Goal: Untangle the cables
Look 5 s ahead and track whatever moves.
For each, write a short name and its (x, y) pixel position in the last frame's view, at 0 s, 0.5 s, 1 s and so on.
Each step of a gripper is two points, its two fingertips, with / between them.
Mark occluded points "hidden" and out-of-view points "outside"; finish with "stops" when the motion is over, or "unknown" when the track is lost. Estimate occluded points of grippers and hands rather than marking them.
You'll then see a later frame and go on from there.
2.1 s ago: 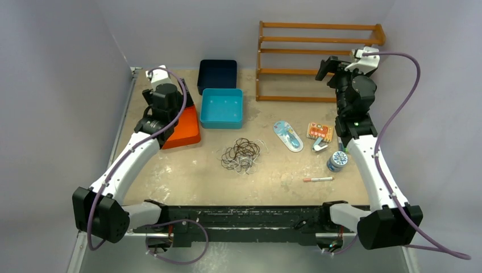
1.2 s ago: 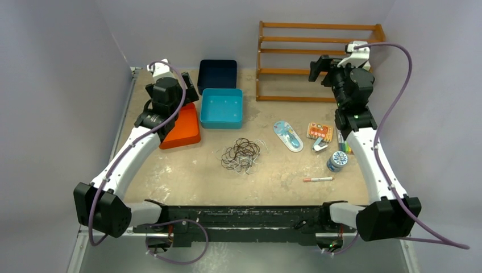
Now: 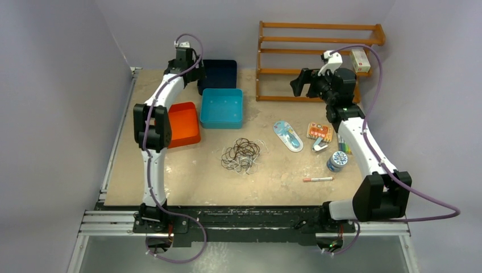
dark blue tray: (218, 76) (218, 76) (220, 77) (225, 78) (223, 88) (227, 93) stops
turquoise tray: (221, 108) (221, 108) (221, 109) (221, 111) (223, 123) (222, 130) stops
tangled dark cable: (240, 155) (240, 155) (240, 155) (240, 155) (242, 157) (242, 162) (242, 162) (242, 162) (242, 162) (250, 155) (258, 147)
white cable: (244, 161) (244, 161) (244, 161) (244, 161) (245, 161) (244, 164) (244, 164) (244, 164) (244, 164) (251, 156) (259, 146)
thin white cable: (242, 157) (242, 157) (242, 157) (242, 157) (243, 158) (243, 163) (243, 163) (243, 163) (243, 163) (250, 158) (258, 151)
robot's left gripper: (183, 79)/(202, 76) (190, 81)/(201, 79) (198, 83)/(203, 83) (205, 84)/(206, 85) (202, 94)/(203, 94) (205, 97)/(209, 98) (190, 80)/(203, 78) (178, 95)/(192, 91) (182, 101)/(194, 97) (182, 98)/(194, 94) (178, 90)/(195, 85)
robot's right gripper: (292, 82)/(312, 80) (287, 89)/(306, 87) (282, 91)/(301, 88) (262, 104)/(279, 99) (253, 108)/(269, 103) (258, 111)/(275, 106) (270, 109)/(289, 107) (265, 134)/(277, 130) (260, 148)/(267, 146) (264, 145)/(264, 145) (265, 116)/(265, 116)

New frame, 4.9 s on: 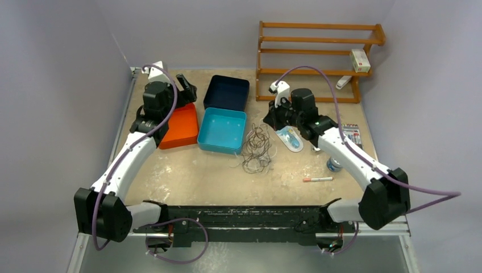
tangled dark cable: (257, 149) (261, 139) (261, 139) (263, 139) (263, 140) (264, 141) (264, 145) (264, 149) (264, 153) stops
white cable: (258, 149) (262, 136) (262, 136) (263, 135) (264, 134) (266, 130) (277, 112) (288, 93) (301, 76) (313, 72) (301, 77)
thin white cable: (257, 153) (261, 143) (261, 143) (263, 143) (264, 144) (264, 145) (265, 149) (265, 153) (266, 156) stops
robot's left gripper: (177, 92)/(195, 87) (208, 93)/(224, 95) (234, 109)/(248, 118) (247, 115)/(259, 125) (254, 105)/(264, 114) (261, 116)/(269, 122) (264, 128)/(271, 134) (266, 136)/(272, 142) (269, 145)/(275, 151) (264, 151)/(270, 157) (257, 136)/(269, 145)
robot's right gripper: (264, 119)/(264, 119) (267, 113)/(267, 113) (267, 114)/(267, 114) (265, 112)/(265, 112) (264, 113)/(264, 113) (266, 105)/(266, 105) (277, 84)/(277, 84) (297, 60)/(297, 60) (326, 38)/(326, 38) (347, 24)/(347, 24) (319, 42)/(319, 42)

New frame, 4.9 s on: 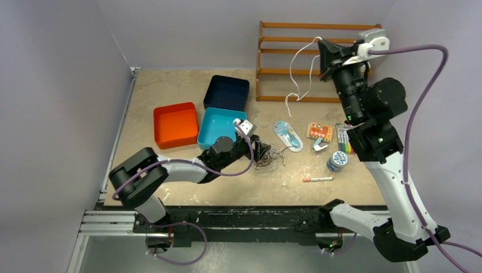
white cable: (302, 76) (293, 80) (261, 81) (242, 98) (223, 114) (227, 129) stops
robot's left gripper: (259, 137)/(270, 146) (238, 129)/(254, 137) (187, 116)/(206, 112) (167, 122)/(187, 115) (164, 122)/(184, 114) (165, 122)/(186, 115) (168, 122)/(188, 116) (178, 121)/(198, 116) (216, 138)/(233, 140) (229, 153)/(243, 158) (233, 154)/(244, 159)
robot's right gripper: (322, 38)/(322, 38) (310, 45)/(310, 45) (272, 50)/(272, 50) (238, 68)/(238, 68) (225, 88)/(225, 88) (223, 114)/(223, 114) (220, 119)/(225, 115) (232, 109)/(238, 105) (256, 115)/(263, 113) stops

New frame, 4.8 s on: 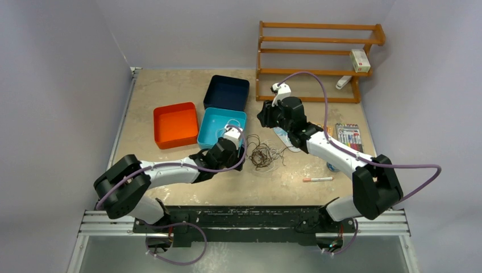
thin white cable: (264, 158) (264, 158) (264, 158) (264, 158) (264, 158) (264, 158) (264, 155) (264, 145) (264, 135) (264, 130) (266, 120)
robot's left gripper: (232, 154)/(244, 159) (235, 155)/(244, 159) (239, 156)/(241, 157) (239, 146)/(239, 146) (244, 128)/(245, 128) (247, 119)/(248, 119) (247, 119)/(248, 119) (241, 122)/(253, 128) (250, 129)/(260, 135) (259, 124)/(268, 130) (266, 128)/(273, 133)
robot's right gripper: (258, 115)/(265, 113) (258, 115)/(265, 113) (258, 115)/(265, 113) (260, 116)/(267, 114) (262, 118)/(272, 114) (254, 130)/(263, 125) (255, 132)/(256, 132) (262, 117)/(262, 117) (263, 113)/(263, 113) (261, 113)/(261, 113) (265, 96)/(265, 96)

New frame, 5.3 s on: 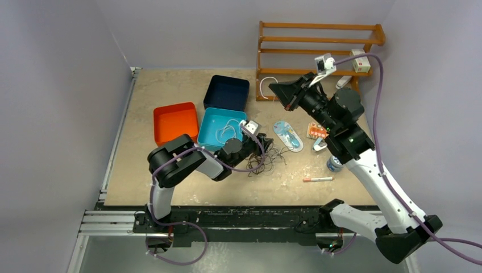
tangled dark cable: (264, 160) (264, 164) (264, 167) (263, 168) (263, 168) (263, 169) (261, 170) (261, 170) (261, 170) (261, 166) (256, 156)
thin white cable: (269, 111) (281, 91) (299, 72) (308, 58) (310, 54) (311, 57) (309, 55) (306, 53) (304, 52) (292, 64) (274, 80)
robot's left gripper: (267, 135)/(273, 139) (270, 143)/(274, 147) (268, 149)/(273, 153) (267, 151)/(271, 155) (268, 152)/(272, 155) (267, 153)/(271, 156) (260, 149)/(270, 156) (256, 142)/(268, 154) (266, 137)/(275, 149) (269, 140)/(270, 141) (266, 120)/(267, 120)
robot's right gripper: (271, 83)/(271, 83) (287, 60)/(287, 60) (315, 28)/(315, 28) outside outside outside outside outside outside (325, 1)/(325, 1) (309, 55)/(309, 55)

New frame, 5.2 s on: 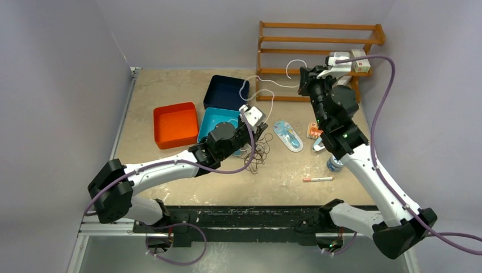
tangled dark cable: (255, 152) (262, 163) (264, 164) (263, 160) (261, 157) (260, 156) (260, 157) (260, 157) (258, 159) stops
thin white cable: (268, 86) (284, 103) (284, 105) (279, 111) (277, 113) (277, 113) (277, 113) (277, 113) (276, 111) (273, 103) (271, 98)
robot's left gripper: (267, 124)/(268, 125) (269, 138)/(269, 138) (269, 141)/(270, 141) (269, 131)/(269, 131) (269, 128)/(270, 128) (270, 126)/(271, 126) (271, 127)/(271, 127) (272, 126)/(273, 126) (277, 112)/(278, 113) (283, 87)/(283, 87) (286, 61)/(287, 61)
robot's right gripper: (303, 67)/(303, 67) (299, 87)/(299, 87) (301, 89)/(303, 90) (301, 100)/(313, 102) (279, 133)/(289, 130) (262, 144)/(270, 138) (258, 140)/(265, 135) (257, 135)/(260, 132) (258, 140)/(260, 138) (258, 144)/(260, 143) (259, 148)/(260, 148)

